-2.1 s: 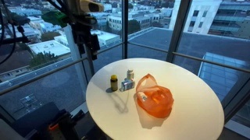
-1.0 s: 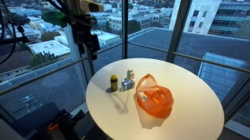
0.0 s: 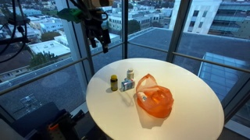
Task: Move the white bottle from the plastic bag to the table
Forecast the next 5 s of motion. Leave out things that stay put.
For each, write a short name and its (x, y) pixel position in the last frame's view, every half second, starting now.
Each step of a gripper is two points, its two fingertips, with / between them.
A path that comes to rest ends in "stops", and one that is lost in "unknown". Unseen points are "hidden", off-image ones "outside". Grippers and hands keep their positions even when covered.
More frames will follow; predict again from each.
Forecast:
gripper: (106, 53)/(95, 48) (117, 52)/(107, 47) (131, 55)/(121, 50) (141, 64)/(131, 58) (145, 70)/(135, 63) (145, 70)/(135, 64) (156, 73)/(145, 66) (166, 83)/(154, 74) (168, 96)/(156, 85) (167, 103)/(156, 91) (167, 105)/(162, 100)

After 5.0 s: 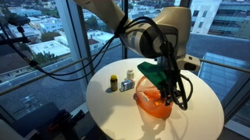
orange plastic bag: (155, 99) (155, 99) (155, 99) (155, 99) (155, 99) (155, 99) (155, 100) (156, 105) (160, 114) (165, 120) (168, 122)
gripper: (167, 105)/(162, 100) (171, 111)/(171, 110) (176, 113)/(169, 104) (180, 106)/(166, 91) (163, 99)/(153, 87) (158, 99)/(152, 92) (157, 99)/(157, 98) (164, 114)/(163, 114) (172, 126)/(172, 126) (182, 129)/(182, 128) (188, 132)/(182, 123)

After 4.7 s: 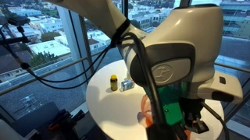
gripper: (185, 129)/(184, 127) (190, 130)/(179, 116) (189, 109)/(172, 92) (176, 98)/(162, 85) (172, 107)/(159, 92) (174, 115)/(161, 100) (174, 116)/(162, 101) (175, 118)/(163, 102) (170, 118)/(163, 102) (166, 121)/(161, 104) (161, 123)/(158, 107)

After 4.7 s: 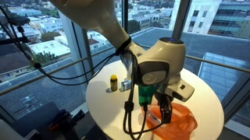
orange plastic bag: (169, 121) (169, 121) (168, 121) (168, 121) (168, 122) (168, 122) (168, 122) (167, 121) (167, 121) (167, 121) (167, 114)
gripper: (163, 122)/(160, 106) (159, 122)/(157, 106) (157, 123)/(155, 107) (156, 123)/(155, 107) (157, 123)/(155, 107) (157, 125)/(156, 109) (157, 126)/(156, 110) (155, 127)/(155, 111) (155, 128)/(154, 112) (156, 128)/(155, 112) (157, 123)/(157, 115)

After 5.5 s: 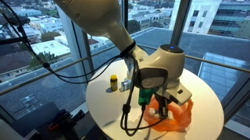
white bottle: (161, 114) (166, 105) (166, 94) (164, 83) (148, 84) (132, 86) (129, 88) (128, 89) (126, 92) (126, 94) (127, 97)
gripper: (161, 118)/(160, 110) (166, 109)/(165, 101) (171, 99)/(170, 91) (166, 87)/(164, 79) (149, 83)/(147, 76) (134, 89)/(131, 82) (131, 91)/(128, 85) (129, 91)/(126, 85) (126, 93)/(123, 87) (128, 96)/(126, 91) (130, 99)/(127, 94)

